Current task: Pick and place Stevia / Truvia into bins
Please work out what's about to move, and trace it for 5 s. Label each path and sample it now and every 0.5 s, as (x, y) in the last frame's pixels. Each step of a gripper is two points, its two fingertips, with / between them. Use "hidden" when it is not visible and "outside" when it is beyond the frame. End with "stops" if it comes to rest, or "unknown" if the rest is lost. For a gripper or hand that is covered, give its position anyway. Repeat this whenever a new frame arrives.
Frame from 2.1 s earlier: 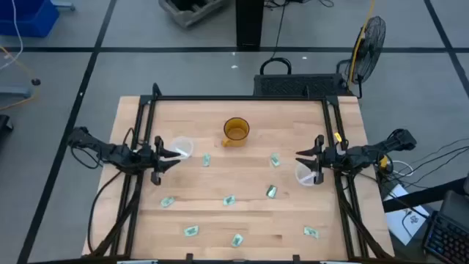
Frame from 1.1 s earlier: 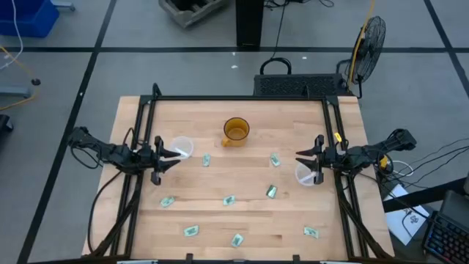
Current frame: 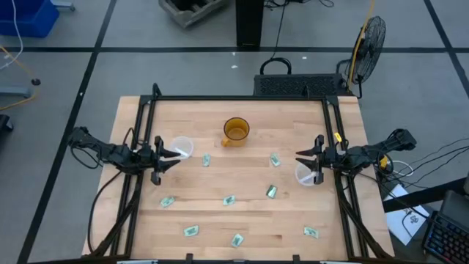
robot's left gripper: (180, 155)/(180, 161) (180, 155)/(180, 161) (180, 152)/(180, 158) (179, 146)/(179, 150) (178, 140)/(179, 145) (178, 144)/(178, 149) (176, 196)/(175, 201) (173, 199)/(174, 204) (171, 194)/(172, 199) stops
robot's right gripper: (295, 159)/(296, 155) (295, 159)/(296, 155) (295, 159)/(296, 155) (297, 157)/(297, 153) (297, 152)/(298, 147) (297, 145)/(299, 141) stops

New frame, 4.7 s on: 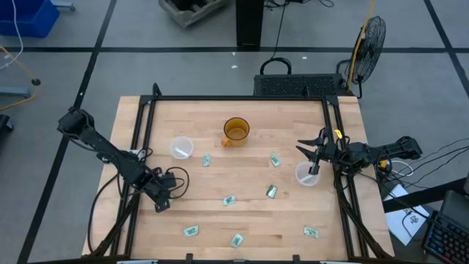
robot's left gripper: (169, 193)/(170, 198) (171, 196)/(171, 196) (172, 169)/(172, 169) (175, 145)/(175, 145) (182, 142)/(182, 142) (182, 147)/(182, 147) (183, 144)/(184, 147) (189, 143)/(190, 147) (202, 128)/(203, 132) stops
robot's right gripper: (296, 148)/(297, 143) (296, 148)/(297, 143) (296, 148)/(297, 143) (296, 148)/(297, 143) (295, 148)/(296, 144) (295, 149)/(296, 145) (295, 149)/(296, 145) (297, 143)/(301, 135) (277, 156)/(277, 148) (272, 160)/(270, 152) (271, 158)/(270, 151)

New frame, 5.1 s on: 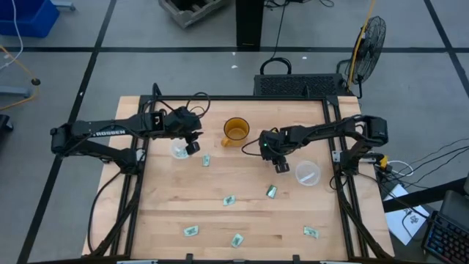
robot's left gripper: (201, 128)/(202, 133) (201, 128)/(202, 133) (201, 128)/(202, 133) (201, 128)/(203, 132) (201, 128)/(203, 132) (201, 128)/(203, 133) (201, 128)/(203, 133) (201, 128)/(202, 132) (202, 128)/(203, 132) (206, 138)/(206, 143) (207, 153)/(207, 157)
robot's right gripper: (271, 160)/(270, 153) (269, 157)/(269, 153) (272, 149)/(272, 149) (302, 161)/(302, 160) (307, 174)/(307, 174) (304, 172)/(304, 172) (304, 170)/(304, 170) (304, 174)/(306, 169) (306, 169)/(307, 165) (270, 160)/(269, 155) (268, 147)/(268, 142)

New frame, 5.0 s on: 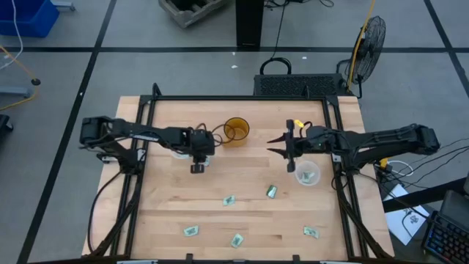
green sweetener packet: (206, 160) (206, 160) (206, 160) (206, 160) (206, 160) (207, 160) (200, 155) (190, 148) (187, 149) (185, 150) (184, 151)
robot's left gripper: (207, 153)/(207, 157) (208, 152)/(208, 157) (208, 152)/(208, 157) (208, 153)/(208, 157) (209, 153)/(208, 158) (209, 155)/(208, 159) (208, 155)/(208, 155) (188, 142)/(188, 142) (186, 143)/(186, 144) (182, 146)/(183, 148) (184, 144)/(186, 148)

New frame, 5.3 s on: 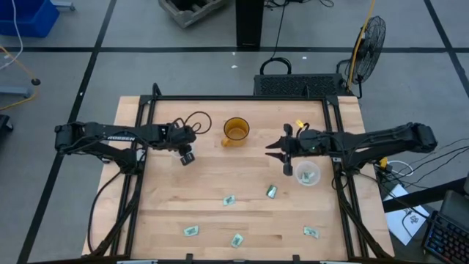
green sweetener packet: (271, 191) (271, 192) (271, 192) (271, 193) (279, 187) (286, 181) (294, 175) hidden hidden (307, 175) (307, 175)
robot's left gripper: (189, 142)/(191, 147) (203, 138)/(204, 143) (208, 139)/(210, 144) (208, 139)/(210, 144) (208, 139)/(210, 144) (208, 139)/(210, 144) (208, 139)/(210, 143) (208, 139)/(210, 143) (214, 144)/(214, 149) (218, 171)/(218, 176) (228, 193)/(228, 198)
robot's right gripper: (266, 153)/(266, 148) (274, 183)/(273, 178) (273, 191)/(271, 186) (273, 194)/(270, 185) (274, 188)/(272, 182) (277, 185)/(276, 181) (295, 175)/(295, 172) (309, 175)/(310, 171) (302, 174)/(304, 167) (272, 172)/(271, 164) (265, 168)/(264, 160)

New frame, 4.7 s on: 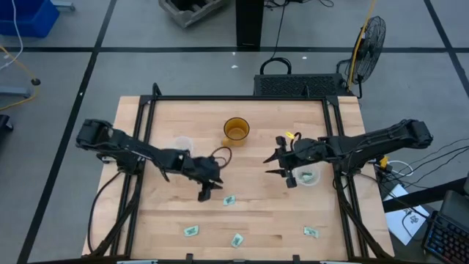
green sweetener packet: (229, 200) (229, 200) (229, 200) (228, 198) (209, 174) (191, 155) (184, 153) hidden hidden hidden hidden
robot's left gripper: (223, 183)/(222, 188) (227, 195)/(227, 199) (228, 197)/(228, 202) (226, 196)/(225, 197) (216, 178)/(216, 178) (184, 146)/(184, 146) (178, 149)/(179, 149) (185, 144)/(186, 147) (203, 165)/(203, 168) (202, 164)/(203, 167) (204, 160)/(205, 163)
robot's right gripper: (265, 170)/(264, 162) (265, 167)/(264, 160) (265, 168)/(264, 160) (265, 168)/(264, 160) (265, 168)/(264, 160) (265, 167)/(264, 160) (265, 167)/(264, 160) (265, 167)/(263, 159) (264, 167)/(263, 159) (266, 173)/(264, 165) (292, 194)/(290, 187)

